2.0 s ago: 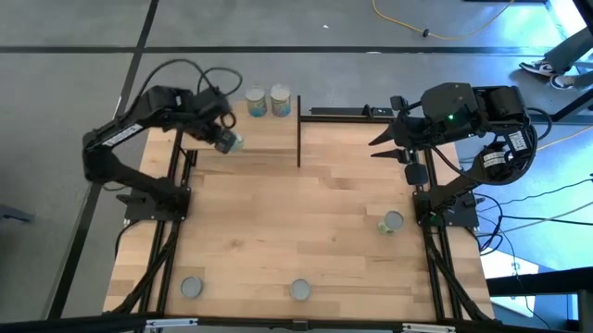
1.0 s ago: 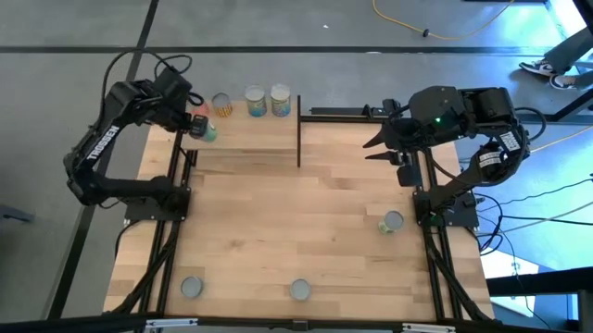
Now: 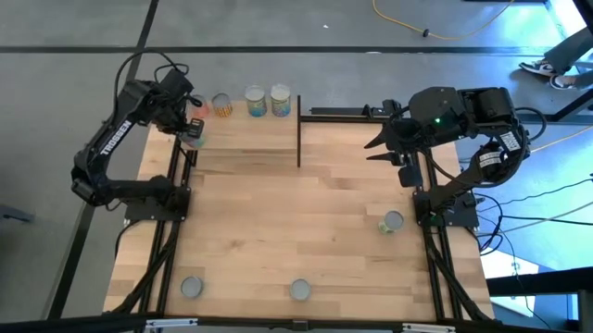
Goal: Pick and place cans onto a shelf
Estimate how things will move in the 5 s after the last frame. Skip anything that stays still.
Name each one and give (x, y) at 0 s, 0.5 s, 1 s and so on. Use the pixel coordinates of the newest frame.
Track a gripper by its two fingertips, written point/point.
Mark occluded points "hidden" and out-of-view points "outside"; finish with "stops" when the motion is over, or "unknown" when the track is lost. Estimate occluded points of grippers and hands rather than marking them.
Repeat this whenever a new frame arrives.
robot's left gripper: (180, 132)/(180, 132) (178, 128)/(179, 129) (178, 123)/(180, 124) (191, 133)/(191, 133) (184, 150)/(184, 150) (181, 142)/(181, 142) (187, 134)/(187, 134) (192, 141)/(192, 141) (186, 142)/(186, 142) stops
robot's right gripper: (367, 159)/(365, 149) (367, 159)/(365, 149) (367, 159)/(365, 149) (367, 159)/(365, 149) (367, 159)/(365, 149) (367, 159)/(365, 149) (367, 159)/(365, 149) (370, 161)/(369, 152) (395, 195)/(392, 186) (408, 208)/(411, 203) (396, 213)/(399, 208)

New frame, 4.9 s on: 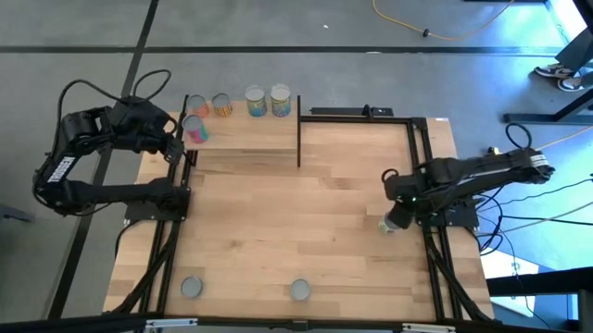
white and green can: (391, 222) (391, 222) (391, 222) (374, 207) (348, 183) (311, 158) (297, 172) (295, 196) (296, 204) stops
robot's left gripper: (185, 143)/(185, 143) (185, 143)/(185, 143) (185, 143)/(185, 143) (190, 163)/(190, 163) (187, 172)/(187, 172) (187, 172)/(187, 172) (188, 172)/(188, 172) (188, 172)/(188, 172) (188, 169)/(188, 169) (187, 163)/(187, 163) (187, 163)/(187, 163)
robot's right gripper: (399, 213)/(402, 207) (395, 214)/(398, 208) (394, 211)/(395, 209) (380, 200)/(380, 200) (356, 178)/(356, 178) (317, 151)/(317, 151) (305, 160)/(305, 160) (298, 190)/(298, 190) (298, 196)/(298, 196) stops

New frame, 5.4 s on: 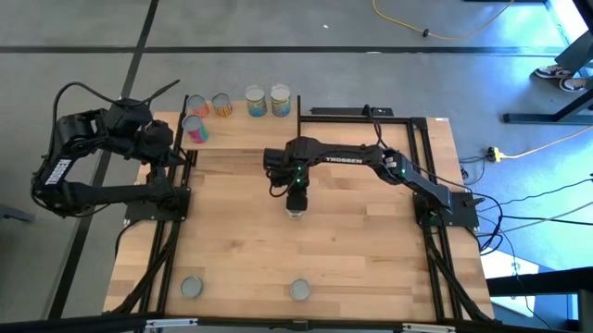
robot's left gripper: (187, 163)/(187, 163) (187, 163)/(187, 163) (187, 162)/(187, 162) (195, 162)/(195, 162) (213, 163)/(213, 163) (243, 171)/(242, 175) (263, 202)/(260, 205) (284, 212)/(282, 215) (289, 215)/(286, 217) (288, 212)/(285, 214) (290, 206)/(288, 208)
robot's right gripper: (296, 199)/(296, 197) (293, 199)/(294, 197) (289, 197)/(289, 193) (298, 187)/(298, 181) (328, 188)/(327, 182) (346, 197)/(344, 191) (366, 190)/(364, 183) (378, 186)/(375, 179) stops

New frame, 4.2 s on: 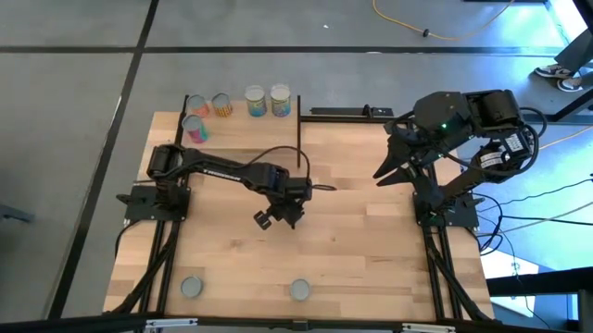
robot's left gripper: (290, 215)/(287, 217) (288, 207)/(285, 210) (291, 206)/(288, 208) (293, 207)/(291, 210) (295, 206)/(292, 208) (295, 205)/(294, 206) (279, 198)/(279, 198) (269, 180)/(269, 180) (257, 140)/(257, 140) (244, 129)/(244, 129) (223, 129)/(223, 129)
robot's right gripper: (378, 186)/(374, 179) (377, 186)/(374, 179) (377, 186)/(374, 179) (377, 186)/(374, 179) (377, 186)/(374, 179) (377, 186)/(374, 179) (377, 185)/(374, 178) (368, 151)/(369, 144) (361, 142)/(363, 135) (357, 137)/(359, 131) (356, 137)/(359, 131)

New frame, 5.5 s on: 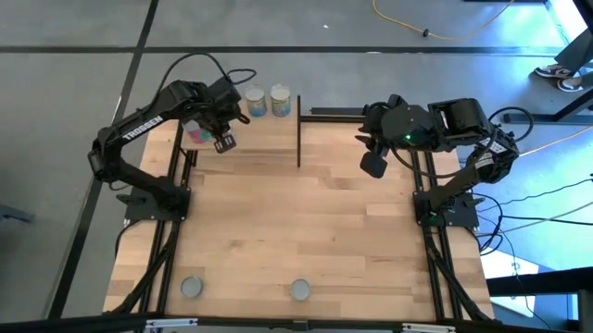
robot's left gripper: (225, 129)/(225, 129) (224, 130)/(224, 130) (226, 131)/(226, 132) (222, 121)/(223, 122) (228, 145)/(228, 145) (216, 191)/(216, 191) (188, 219)/(188, 220) (184, 234)/(185, 237) (191, 261)/(191, 264) (189, 266)/(189, 269) (190, 277)/(190, 281)
robot's right gripper: (356, 137)/(359, 131) (356, 137)/(359, 131) (356, 137)/(359, 131) (356, 137)/(359, 131) (356, 137)/(359, 131) (356, 162)/(357, 155) stops

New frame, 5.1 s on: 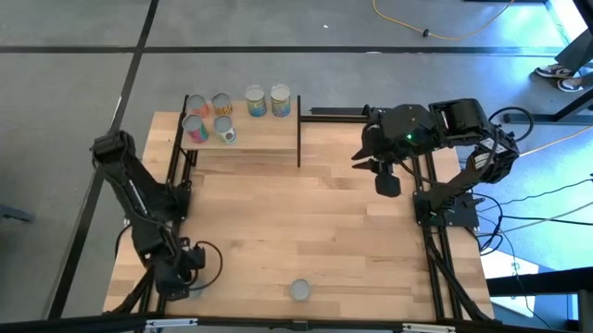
grey-topped can: (192, 287) (192, 287) (192, 287) (209, 264) (226, 241) (238, 227) (248, 218) (258, 210) stops
robot's left gripper: (190, 277)/(190, 280) (191, 276)/(191, 279) (192, 275)/(192, 278) (202, 273)/(202, 273) (221, 247)/(221, 247) (231, 202)/(231, 202) (252, 190)/(252, 190) (258, 199)/(258, 199) (262, 200)/(262, 202) (262, 191)/(263, 193) (273, 181)/(273, 184)
robot's right gripper: (353, 167)/(353, 160) (353, 170)/(353, 163) (353, 170)/(353, 163) (353, 170)/(353, 163) (353, 170)/(353, 163) (353, 170)/(353, 163) (353, 170)/(353, 163) (353, 170)/(353, 163) (353, 170)/(353, 163) (353, 170)/(353, 163) (360, 179)/(358, 172)

